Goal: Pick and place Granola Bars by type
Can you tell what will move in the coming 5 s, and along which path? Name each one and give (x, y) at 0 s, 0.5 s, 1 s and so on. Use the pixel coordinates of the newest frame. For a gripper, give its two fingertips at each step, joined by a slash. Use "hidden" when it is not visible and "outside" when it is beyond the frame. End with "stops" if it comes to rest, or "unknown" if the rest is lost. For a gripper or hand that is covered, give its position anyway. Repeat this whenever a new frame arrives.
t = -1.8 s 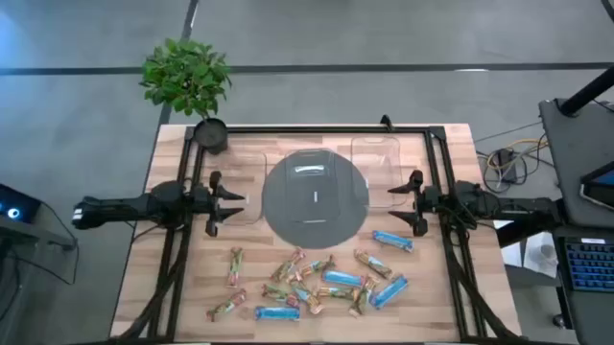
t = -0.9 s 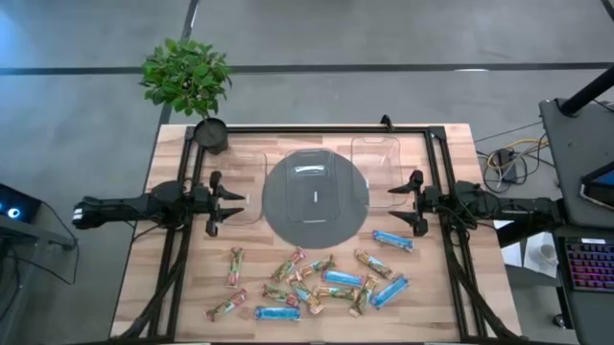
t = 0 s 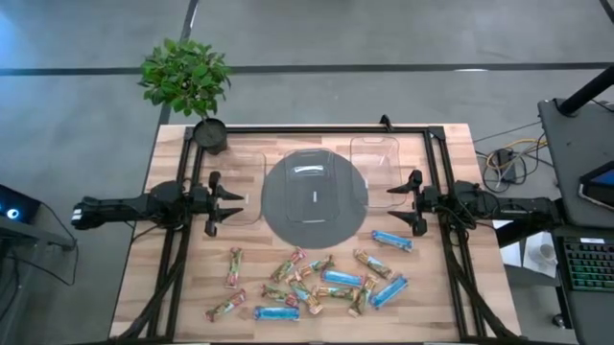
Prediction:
robot's right gripper: (387, 211)/(386, 193) (387, 211)/(386, 193) (390, 211)/(386, 201) (407, 228)/(396, 213) (400, 236)/(395, 223) (394, 255)/(400, 246) (392, 219)/(402, 210) (403, 242)/(409, 230) (398, 248)/(403, 235) (396, 245)/(400, 234) (390, 248)/(390, 248)

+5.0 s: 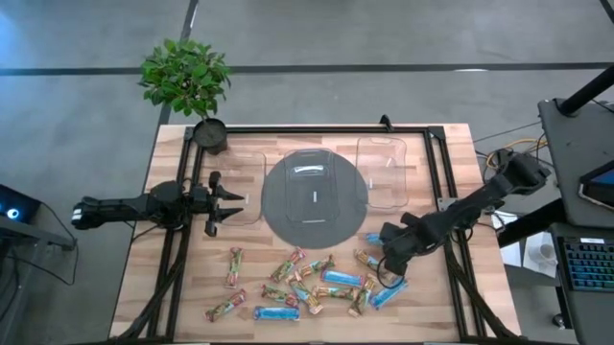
blue granola bar: (388, 241) (384, 189) (379, 183) stops
brown granola bar: (372, 264) (372, 264) (372, 264) (372, 264) (372, 263) (358, 250) (332, 209) (311, 171) stops
robot's left gripper: (244, 200)/(244, 209) (244, 200)/(244, 209) (244, 200)/(244, 209) (244, 200)/(244, 209) (244, 200)/(244, 209) (244, 200)/(244, 209) (245, 201)/(244, 209) (245, 200)/(244, 209) (225, 176)/(220, 179) (228, 176)/(222, 177) (235, 258)/(237, 264)
robot's right gripper: (390, 248)/(390, 248) (380, 192)/(381, 192) (371, 196)/(378, 190) (381, 261)/(383, 249) (370, 266)/(375, 256) (358, 255)/(358, 255) (317, 194)/(320, 192) (308, 205)/(314, 195) (322, 205)/(328, 195) stops

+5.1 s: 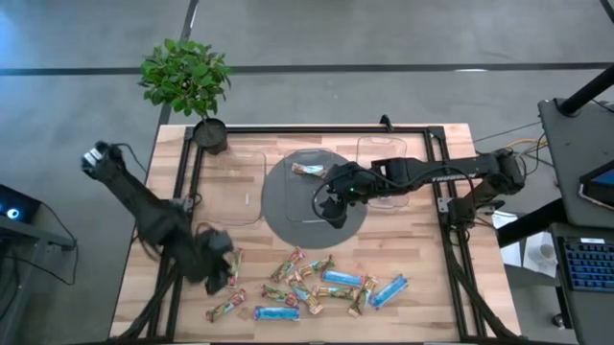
pink-ended granola bar: (225, 305) (224, 305) (220, 306) (218, 305) (217, 304) (216, 299) (224, 263) (227, 190) (240, 179) (246, 174) (246, 174)
robot's left gripper: (232, 270)/(234, 277) (229, 309)/(232, 315) (222, 306)/(226, 312) (218, 298)/(227, 308) (217, 295)/(224, 307) (215, 290)/(220, 301) (228, 309)/(228, 309) (230, 187)/(231, 187) (235, 176)/(242, 177) (226, 261)/(234, 264) (227, 265)/(237, 267)

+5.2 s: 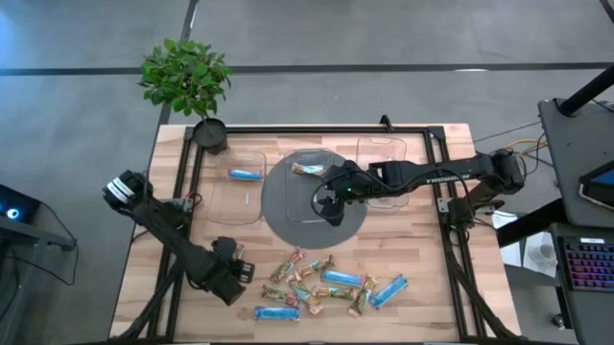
pink-ended granola bar: (233, 264) (244, 255) (251, 213) (251, 192) (249, 197) stops
pink-ended granola bar: (288, 265) (288, 265) (288, 265) (288, 265) (288, 265) (288, 265) (286, 265) (269, 232) (244, 189) (235, 195) (236, 195)
robot's left gripper: (229, 265)/(238, 267) (232, 265)/(235, 266) (227, 185)/(228, 185) (237, 185)/(244, 187) (279, 245)/(285, 250) (286, 257)/(292, 262) (284, 264)/(291, 268) (293, 251)/(293, 251) (233, 180)/(235, 180) (248, 174)/(253, 175) (250, 194)/(253, 197)
robot's right gripper: (320, 201)/(325, 190) (320, 201)/(326, 190) (320, 201)/(326, 189) (324, 202)/(329, 190) (331, 207)/(336, 195) (348, 220)/(352, 207) (364, 226)/(367, 213) (383, 234)/(386, 222) (360, 260)/(359, 246) (336, 269)/(334, 255) (315, 277)/(314, 264)

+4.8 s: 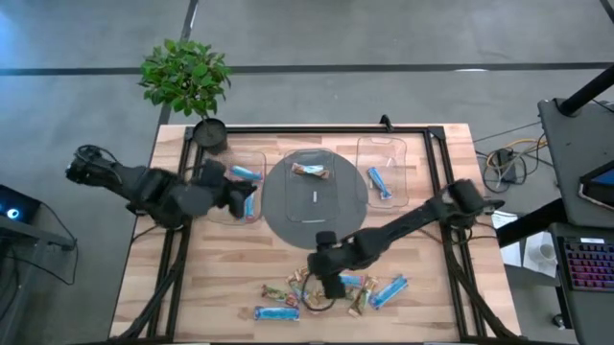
brown granola bar: (315, 268) (312, 248) (311, 186) (308, 179) stops
blue granola bar: (389, 291) (389, 291) (389, 291) (389, 291) (389, 291) (390, 253) (392, 215) (387, 185) (381, 182) stops
robot's left gripper: (252, 182)/(256, 184) (250, 197)/(253, 200) (250, 196)/(252, 200) (252, 203)/(255, 207) (256, 216)/(259, 220) (261, 222)/(264, 226) (262, 222)/(265, 226) (268, 234)/(271, 238) (273, 292)/(274, 298) (276, 287)/(277, 293) (275, 288)/(275, 298)
robot's right gripper: (316, 277)/(315, 263) (316, 270)/(316, 264) (312, 199)/(315, 197) (341, 230)/(341, 215) (398, 285)/(393, 271) (396, 295)/(391, 282) (381, 249)/(381, 248) (384, 185)/(388, 185) (372, 195)/(378, 185) (371, 207)/(376, 196) (370, 206)/(376, 194)

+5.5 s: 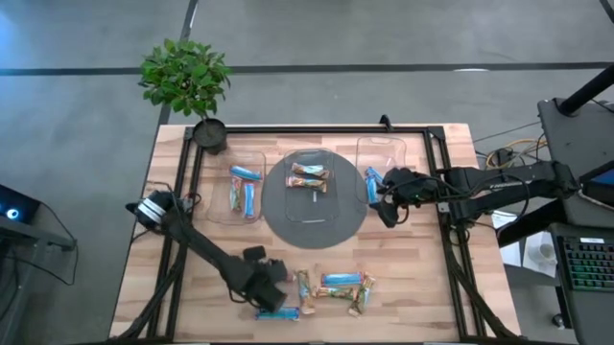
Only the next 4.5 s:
pink-ended granola bar: (277, 277) hidden hidden (226, 193) stops
blue granola bar: (276, 312) (276, 312) (276, 312) (276, 312) (276, 312) (276, 312) (277, 311) (288, 294) (313, 259) (328, 243)
robot's left gripper: (271, 278)/(272, 281) (242, 206)/(244, 206) (249, 202)/(256, 206) (265, 241)/(270, 249) (263, 259)/(268, 267) (270, 305)/(270, 315) (275, 308)/(275, 318) (282, 297)/(282, 298) (314, 254)/(314, 254) (321, 245)/(321, 245)
robot's right gripper: (370, 204)/(376, 193) (366, 199)/(373, 188) (367, 213)/(371, 201) (373, 268)/(372, 253) (353, 287)/(351, 272) (352, 277)/(350, 262) (357, 275)/(355, 260) (356, 270)/(355, 256) (350, 261)/(347, 247) (353, 243)/(353, 229)

